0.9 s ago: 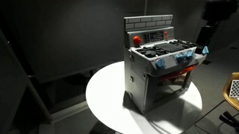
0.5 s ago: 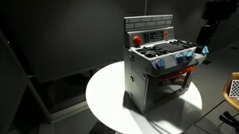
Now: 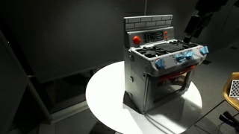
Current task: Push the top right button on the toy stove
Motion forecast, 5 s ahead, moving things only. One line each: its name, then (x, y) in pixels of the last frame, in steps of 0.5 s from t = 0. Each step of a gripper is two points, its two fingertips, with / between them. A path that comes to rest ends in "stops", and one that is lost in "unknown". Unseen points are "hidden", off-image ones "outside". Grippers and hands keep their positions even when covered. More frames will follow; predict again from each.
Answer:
black robot gripper: (186, 42)/(196, 37) (173, 34)/(186, 31) (172, 32)/(185, 28) (171, 31)/(185, 28) (169, 34)/(184, 30) (167, 35)/(182, 31) (167, 35)/(182, 31) (167, 34)/(182, 31) (168, 33)/(182, 30) (167, 33)/(181, 30) (165, 32)/(180, 30)

